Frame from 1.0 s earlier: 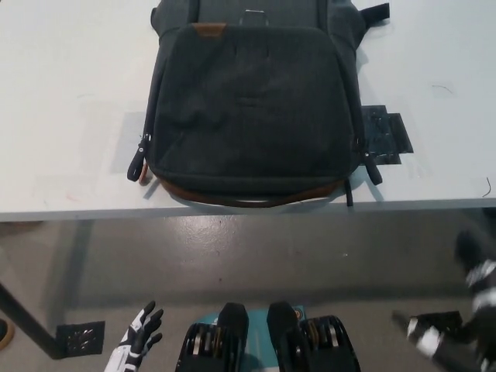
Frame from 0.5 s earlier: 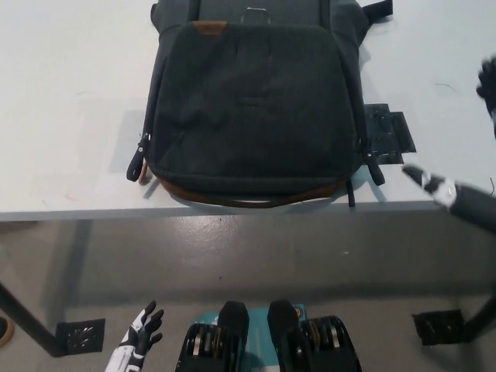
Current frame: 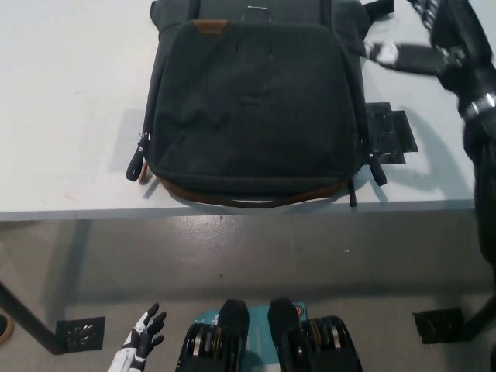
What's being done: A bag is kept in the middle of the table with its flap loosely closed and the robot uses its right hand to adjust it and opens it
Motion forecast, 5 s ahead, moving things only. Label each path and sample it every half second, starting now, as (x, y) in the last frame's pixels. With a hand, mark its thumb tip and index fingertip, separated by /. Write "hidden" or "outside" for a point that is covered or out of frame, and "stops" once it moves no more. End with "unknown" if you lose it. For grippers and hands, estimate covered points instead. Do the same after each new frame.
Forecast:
dark grey backpack with flap: (258, 98) (258, 98) (258, 98) (258, 98) (261, 95) (261, 96) (262, 104) (258, 137) (258, 153) (259, 157) (258, 157)
left robot hand: (147, 333)/(157, 304) (155, 343)/(164, 308) (168, 337)/(165, 304) (171, 329)/(168, 298) (173, 320)/(170, 289) (174, 316)/(172, 285) (176, 310)/(173, 280) (176, 310)/(173, 281) (176, 307)/(175, 279) (176, 299)/(175, 273) (176, 297)/(176, 270)
right robot hand: (349, 48)/(403, 0) (301, 33)/(338, 2) (288, 59)/(317, 14) (295, 74)/(323, 26) (308, 50)/(320, 17) (318, 68)/(321, 40) (329, 168)/(330, 135) (310, 270)/(314, 224) (317, 338)/(310, 277) (366, 364)/(363, 294) (400, 361)/(404, 285)

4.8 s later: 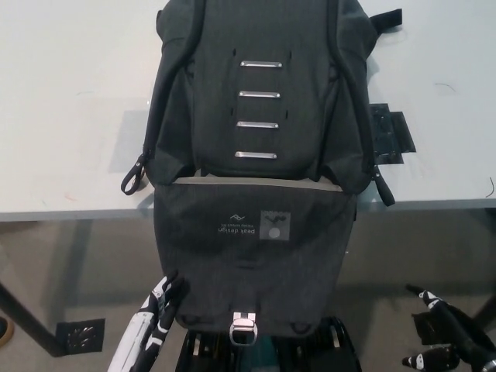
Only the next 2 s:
left robot hand: (176, 298)/(176, 272) (176, 296)/(176, 268) (177, 296)/(177, 265) (192, 308)/(179, 268) (190, 310)/(178, 267)
right robot hand: (403, 362)/(407, 287) (394, 359)/(399, 283) (387, 355)/(392, 281) (387, 334)/(386, 282) (386, 316)/(383, 270)

